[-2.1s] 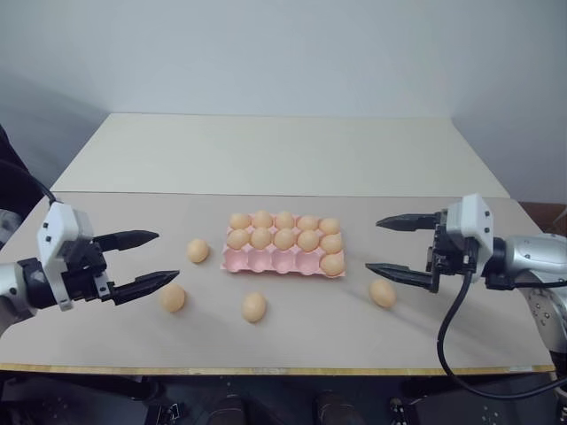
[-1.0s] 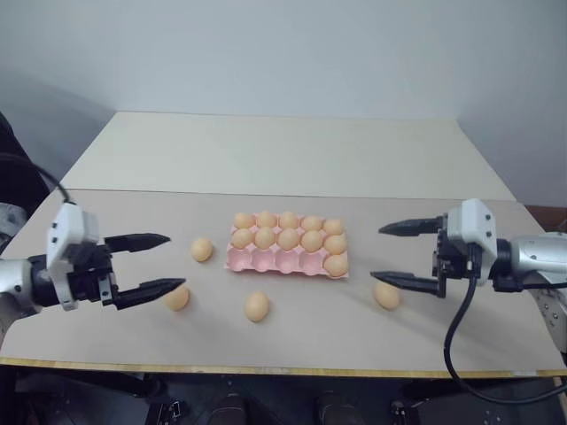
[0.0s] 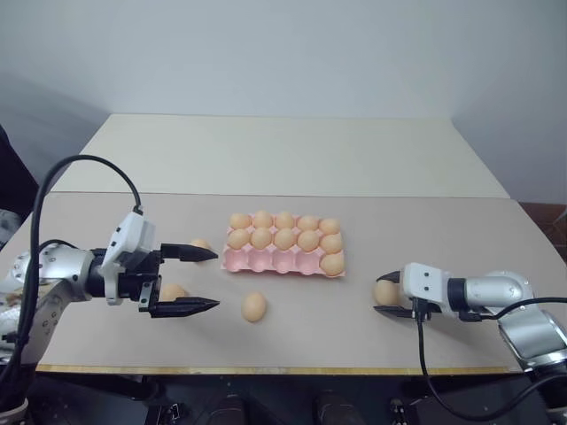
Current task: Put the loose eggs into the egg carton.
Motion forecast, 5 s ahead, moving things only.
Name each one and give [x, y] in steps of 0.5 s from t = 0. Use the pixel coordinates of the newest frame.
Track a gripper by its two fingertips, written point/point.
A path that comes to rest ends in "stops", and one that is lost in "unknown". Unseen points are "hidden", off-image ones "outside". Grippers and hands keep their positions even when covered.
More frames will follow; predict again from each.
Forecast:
brown egg: [386, 293] [340, 269] [308, 257] [308, 260] [307, 260] [307, 260] [311, 260] stops
brown egg: [173, 297] [174, 296] [175, 296] [174, 297] [173, 297] [175, 298] [180, 298] [176, 296] [178, 294] [185, 285] [238, 250]
left gripper: [218, 256]/[220, 303] [201, 233]/[212, 275] [187, 224]/[203, 263] [173, 240]/[187, 280] [160, 250]/[174, 291] [176, 254]/[186, 297] [233, 271]/[232, 319] [206, 268]/[207, 312] [178, 277]/[178, 316] [195, 272]/[197, 299] [247, 236]/[250, 263]
right gripper: [376, 280]/[373, 307] [331, 254]/[327, 282] [311, 233]/[304, 268] [352, 233]/[345, 276] [387, 244]/[382, 289] [381, 241]/[376, 287] [378, 240]/[374, 286] [378, 242]/[372, 288] [377, 245]/[371, 291] [376, 242]/[369, 288] [375, 238]/[367, 284]

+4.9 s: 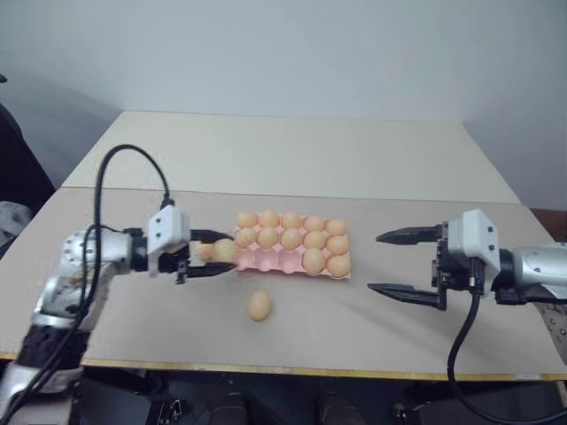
brown egg: [225, 251] [278, 249] [289, 260] stops
brown egg: [205, 249] hidden hidden [203, 248] [204, 248] [205, 247] [205, 245] [205, 227] [247, 236] [262, 255] [263, 257]
left gripper: [234, 237]/[237, 265] [287, 232]/[291, 260] [280, 224]/[288, 263] [194, 219]/[207, 258] [166, 243]/[179, 283] [178, 238]/[194, 272] [204, 228]/[222, 252] [203, 216]/[221, 233] [247, 223]/[261, 246] [261, 229]/[268, 263] [219, 218]/[229, 256]
right gripper: [376, 239]/[368, 285] [373, 233]/[363, 279] [371, 234]/[361, 281] [369, 232]/[359, 278] [368, 233]/[360, 278] [369, 231]/[361, 277] [371, 228]/[361, 275] stops

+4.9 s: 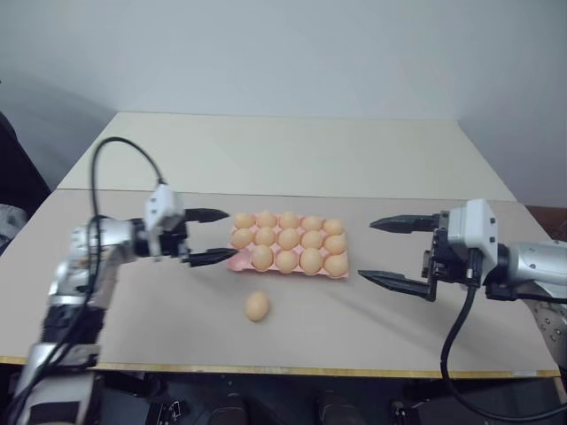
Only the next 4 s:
brown egg: [257, 305] [258, 305] [258, 305] [258, 305] [256, 300] [246, 272] [235, 247] [239, 253] [240, 256]
left gripper: [229, 214]/[238, 251] [183, 233]/[192, 275] [186, 251]/[192, 294] [235, 271]/[233, 315] [262, 280]/[258, 321] [244, 259]/[249, 288] [229, 238]/[243, 258] [231, 230]/[248, 259] [169, 231]/[185, 269]
right gripper: [369, 225]/[358, 272] [373, 229]/[366, 276] [374, 231]/[368, 277] [373, 230]/[366, 277] [374, 229]/[367, 276] [374, 229]/[365, 276] [372, 228]/[364, 276] [372, 227]/[363, 274] [376, 231]/[369, 277]

